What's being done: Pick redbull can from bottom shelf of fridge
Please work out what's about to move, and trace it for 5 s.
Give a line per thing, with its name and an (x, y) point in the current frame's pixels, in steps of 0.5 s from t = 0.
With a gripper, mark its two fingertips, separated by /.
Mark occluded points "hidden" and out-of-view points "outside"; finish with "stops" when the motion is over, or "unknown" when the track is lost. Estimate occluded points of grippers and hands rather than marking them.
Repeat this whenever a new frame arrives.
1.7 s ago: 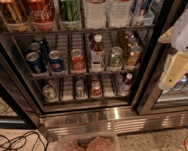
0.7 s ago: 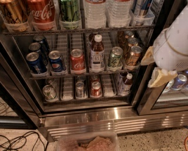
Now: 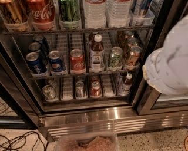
robot gripper: (144, 77)/(146, 80) (143, 77)/(145, 80) (139, 82)/(140, 84) (133, 90)/(132, 91) (126, 97)/(124, 98) (127, 96)/(125, 96) (127, 97)/(126, 96) (125, 95)/(124, 93) (123, 94)/(123, 91) (119, 92)/(119, 88) (111, 93)/(110, 91)

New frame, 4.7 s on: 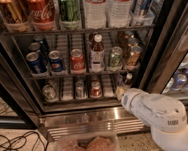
robot gripper: (118, 91)/(117, 87) (108, 94)/(106, 92) (97, 98)/(95, 97) (90, 100)/(87, 100) (90, 100)/(87, 100) (85, 98)/(83, 99) (83, 96)/(80, 96) (82, 97)/(79, 98) stops

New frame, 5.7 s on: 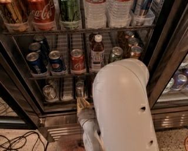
silver and blue Red Bull can: (80, 90) (80, 90) (80, 90) (80, 90) (80, 90) (80, 90) (80, 90) (80, 90) (80, 89) (80, 87) (81, 86)
robot gripper: (81, 98)/(78, 98) (84, 96)/(76, 98) (89, 94)/(71, 99) (92, 93)/(69, 99) (90, 91)/(71, 95) (88, 89)/(73, 92) (86, 88)/(73, 91) (85, 88)/(74, 90) (85, 86)/(75, 88) (85, 84)/(74, 86) (86, 84)/(75, 86)

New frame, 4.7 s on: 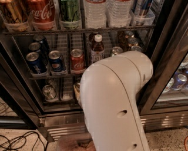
silver and blue Red Bull can: (80, 86) (82, 86) (83, 86) (85, 86) (90, 87) (96, 88) (98, 88) (101, 90) (105, 92) (106, 92) (108, 91)
blue Red Bull can: (81, 83) (81, 85) (81, 87) (81, 88) (81, 89) stops
robot gripper: (85, 84)/(74, 86) (86, 84)/(75, 86) (88, 84)/(76, 86) (91, 84)/(79, 85) (95, 86)/(85, 84) (100, 87)/(91, 83) (102, 88)/(94, 83) (104, 90)/(97, 83) (107, 94)/(103, 83) (108, 94)/(105, 83) (110, 94)/(107, 83)

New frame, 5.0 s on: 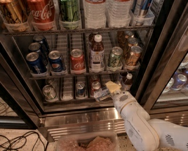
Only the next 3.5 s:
silver and blue Red Bull can: (108, 91) (109, 93) (111, 96) (105, 103) (103, 106) (97, 112) (93, 118) (92, 122)
robot gripper: (110, 94)/(107, 83) (111, 96)/(109, 84) (113, 99)/(112, 87) (107, 106)/(106, 93) (105, 109)/(104, 95) (100, 115)/(98, 100) (97, 120)/(94, 106) (96, 124)/(92, 109)

